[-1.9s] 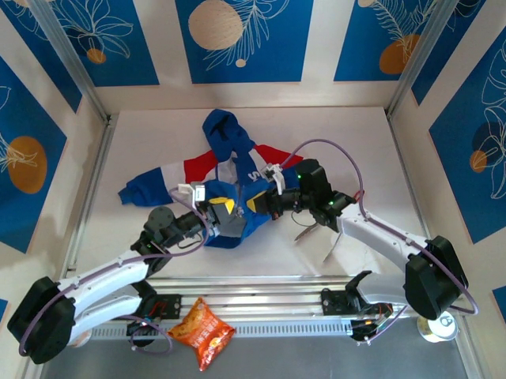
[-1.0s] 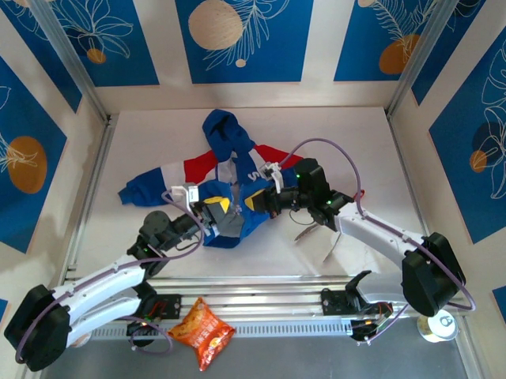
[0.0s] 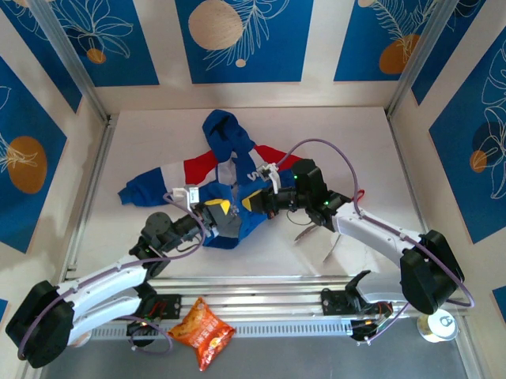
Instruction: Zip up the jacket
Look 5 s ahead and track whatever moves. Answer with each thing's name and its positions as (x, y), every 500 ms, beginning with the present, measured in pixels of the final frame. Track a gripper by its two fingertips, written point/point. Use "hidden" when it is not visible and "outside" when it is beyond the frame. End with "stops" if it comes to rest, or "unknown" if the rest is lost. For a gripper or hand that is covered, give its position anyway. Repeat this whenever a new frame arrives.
robot's left gripper: (227, 201)/(227, 201) (228, 201)/(228, 201) (228, 200)/(228, 200) (227, 196)/(227, 196) (225, 194)/(225, 194) (228, 198)/(229, 198) (231, 201)/(231, 201) (234, 209)/(234, 209) (243, 221)/(243, 221) (244, 224)/(244, 224) (237, 219)/(237, 219)
robot's right gripper: (244, 202)/(244, 202) (242, 200)/(242, 200) (242, 197)/(242, 197) (241, 193)/(241, 193) (241, 189)/(241, 189) (241, 190)/(241, 190) (242, 191)/(242, 191) (244, 199)/(244, 199) (254, 213)/(254, 214) (259, 196)/(266, 198) (247, 219)/(254, 213)

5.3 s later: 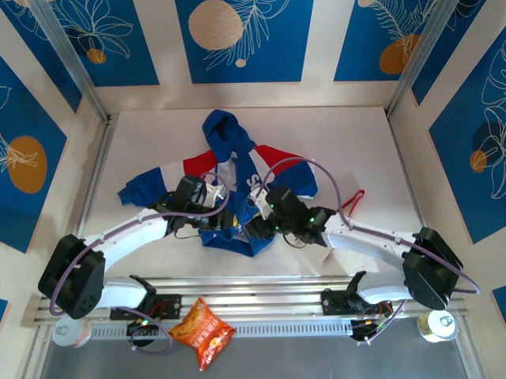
robot's left gripper: (235, 222)/(236, 222) (235, 222)/(236, 222) (235, 222)/(236, 222) (235, 221)/(235, 221) (232, 223)/(233, 223) (230, 227)/(233, 227) (230, 228)/(237, 228) (232, 227)/(232, 227) (227, 228)/(227, 228) (225, 230)/(225, 230) (223, 230)/(228, 230)
robot's right gripper: (248, 225)/(255, 218) (236, 234)/(247, 225) (241, 231)/(243, 230) (244, 228)/(244, 228) (244, 226)/(244, 226) (244, 229)/(244, 229) (244, 229)/(244, 229) (243, 225)/(243, 225) stops

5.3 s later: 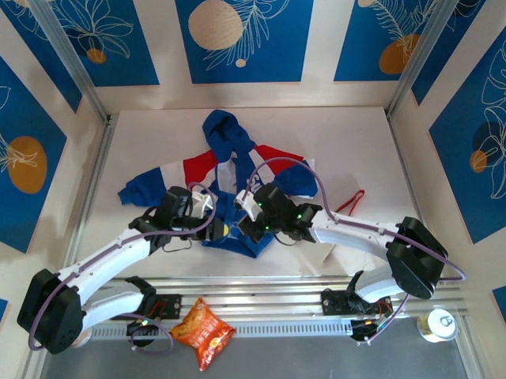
robot's left gripper: (226, 230)/(227, 230) (224, 236)/(224, 236) (224, 233)/(224, 233) (224, 233)/(224, 233) (223, 233)/(224, 233) (222, 232)/(223, 232) (221, 230)/(222, 230) (220, 236)/(220, 236) (216, 237)/(216, 237) (213, 240)/(214, 240) (212, 239)/(212, 239)
robot's right gripper: (240, 225)/(241, 224) (246, 218)/(246, 217) (239, 238)/(242, 228) (233, 239)/(237, 228) (230, 231)/(231, 228) (234, 228)/(234, 228) (236, 221)/(236, 221) (236, 219)/(236, 219) (237, 213)/(237, 213) (240, 206)/(240, 206) (243, 197)/(243, 197)

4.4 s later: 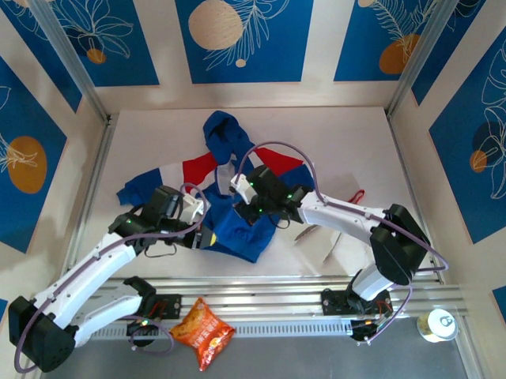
robot's left gripper: (214, 239)/(214, 239) (212, 239)/(213, 239) (209, 241)/(209, 241) (205, 243)/(206, 243) (203, 243)/(204, 243) (201, 241)/(201, 241) (198, 243)/(198, 243) (197, 243)/(197, 243) (201, 239)/(201, 239) (205, 236)/(206, 236) (186, 214)/(200, 213)
robot's right gripper: (239, 207)/(239, 207) (242, 199)/(242, 198) (248, 188)/(248, 188) (247, 179)/(247, 179) (248, 170)/(249, 170) (250, 157)/(250, 157) (249, 148)/(249, 148) (254, 138)/(254, 138) (253, 136)/(253, 136) (255, 129)/(261, 126) (263, 111)/(275, 106)

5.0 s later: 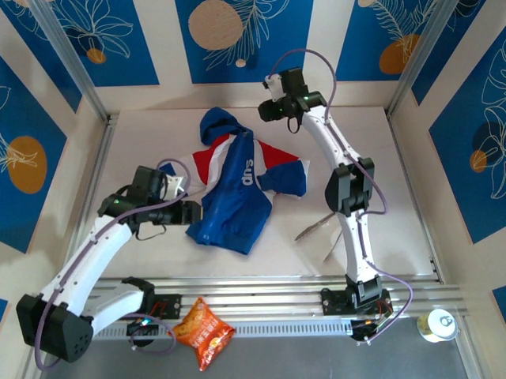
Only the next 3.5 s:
robot's left gripper: (187, 214)/(200, 214) (152, 166)/(183, 170) (139, 178)/(168, 175) (142, 186)/(170, 185) (144, 184)/(171, 183) (146, 184)/(174, 183) stops
robot's right gripper: (263, 112)/(275, 106) (281, 129)/(300, 122) (326, 165)/(354, 169) (328, 180)/(355, 184) (324, 177)/(351, 178) (320, 178)/(346, 177) (322, 173)/(347, 173) (321, 174)/(347, 173)

